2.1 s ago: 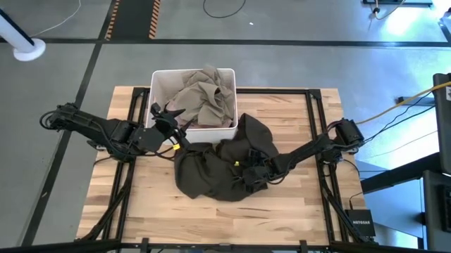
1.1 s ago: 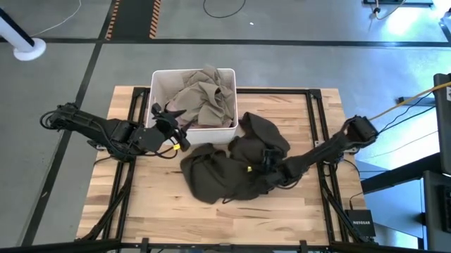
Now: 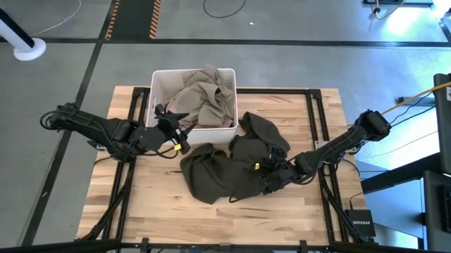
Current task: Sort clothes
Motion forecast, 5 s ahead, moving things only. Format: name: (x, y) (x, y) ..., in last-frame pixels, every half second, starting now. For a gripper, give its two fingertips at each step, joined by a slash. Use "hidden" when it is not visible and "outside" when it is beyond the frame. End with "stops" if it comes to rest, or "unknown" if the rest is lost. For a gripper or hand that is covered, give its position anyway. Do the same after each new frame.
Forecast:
dark grey sweatshirt: (235, 162) (236, 162) (237, 162) (234, 155) (224, 126) (213, 101) (204, 113) stops
robot's right gripper: (254, 167)/(254, 166) (254, 168)/(254, 166) (251, 165)/(252, 163) (247, 151)/(248, 149) (235, 98)/(236, 96) (205, 46)/(206, 43) (197, 73)/(199, 69) (205, 78)/(210, 65) (237, 100)/(240, 84) (266, 137)/(266, 120) (274, 152)/(276, 137)

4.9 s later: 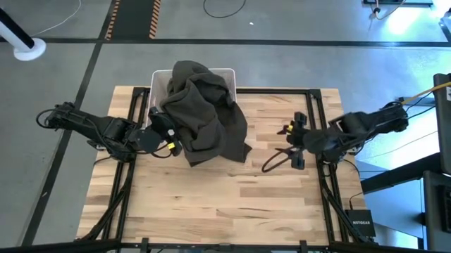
robot's right gripper: (276, 149)/(277, 133) (267, 162)/(268, 149) (264, 165)/(265, 152) (259, 163)/(261, 151) (259, 158)/(261, 146) (256, 162)/(257, 150) (254, 161)/(254, 149) (246, 158)/(247, 146) (246, 163)/(246, 152) (252, 165)/(253, 152) (253, 152)/(255, 140)

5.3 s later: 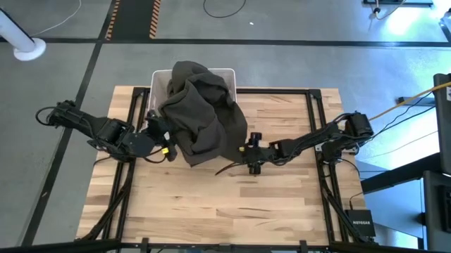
dark grey sweatshirt: (204, 115) (202, 114) (197, 112) (192, 109) (193, 109) (192, 110) (191, 111) (190, 109) (192, 110) stops
robot's left gripper: (181, 123)/(187, 133) (178, 122)/(184, 132) (177, 120)/(183, 129) (178, 119)/(184, 128) (176, 119)/(183, 128) (172, 127)/(178, 137) (173, 123)/(179, 132) (174, 123)/(179, 133) (165, 113)/(172, 122) stops
robot's right gripper: (244, 157)/(244, 145) (235, 163)/(236, 151) (211, 158)/(211, 144) (198, 102)/(204, 87) (201, 103)/(207, 93) (209, 100)/(214, 88) (200, 132)/(201, 117) (205, 109)/(209, 97) (214, 104)/(219, 91) (231, 128)/(233, 113) (247, 139)/(249, 124)

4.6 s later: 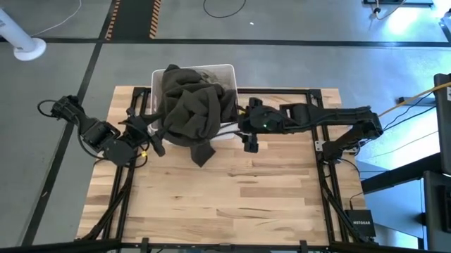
dark grey sweatshirt: (195, 110) (195, 110) (195, 110) (195, 110) (193, 110) (190, 109) (187, 103) stops
robot's left gripper: (165, 114)/(172, 122) (165, 114)/(173, 123) (165, 114)/(173, 123) (165, 114)/(172, 122) (165, 114)/(172, 122) (165, 114)/(172, 122) (165, 114)/(172, 122) (166, 114)/(173, 123) (169, 120)/(175, 130) (178, 144)/(182, 154) (173, 150)/(177, 158)
robot's right gripper: (234, 132)/(236, 117) (249, 145)/(250, 130) (244, 167)/(245, 153) (219, 155)/(222, 143) (207, 149)/(211, 138) (194, 146)/(198, 133) (178, 122)/(185, 109) (195, 90)/(200, 76) (225, 115)/(227, 100) (233, 133)/(236, 119) (217, 157)/(219, 144)

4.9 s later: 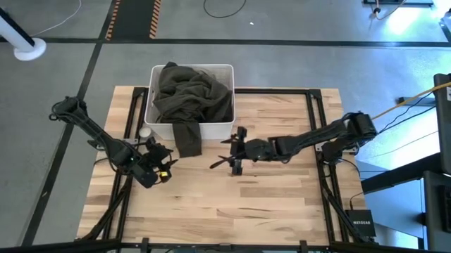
robot's left gripper: (174, 152)/(178, 160) (170, 139)/(176, 146) (184, 137)/(189, 144) (193, 146)/(193, 146) (189, 105)/(189, 105) (184, 83)/(184, 83) (185, 106)/(186, 106) (182, 105)/(183, 106) (171, 97)/(175, 105) (160, 99)/(163, 108) (160, 108)/(160, 117)
robot's right gripper: (220, 156)/(222, 142) (215, 160)/(217, 147) (215, 161)/(217, 148) (215, 161)/(217, 148) (216, 167)/(217, 154) (217, 169)/(219, 156) (218, 169)/(220, 156) (218, 169)/(220, 156) (218, 169)/(220, 156) (240, 153)/(241, 139) (269, 140)/(271, 126)

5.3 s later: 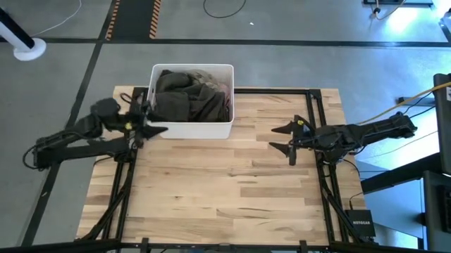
robot's left gripper: (171, 120)/(170, 129) (180, 138)/(178, 147) (181, 144)/(179, 153) (177, 145)/(175, 153) (176, 144)/(176, 150) (175, 148)/(175, 149) stops
robot's right gripper: (269, 144)/(271, 130) (271, 145)/(274, 133) (271, 147)/(273, 135) (278, 148)/(278, 137) (280, 148)/(280, 144) stops

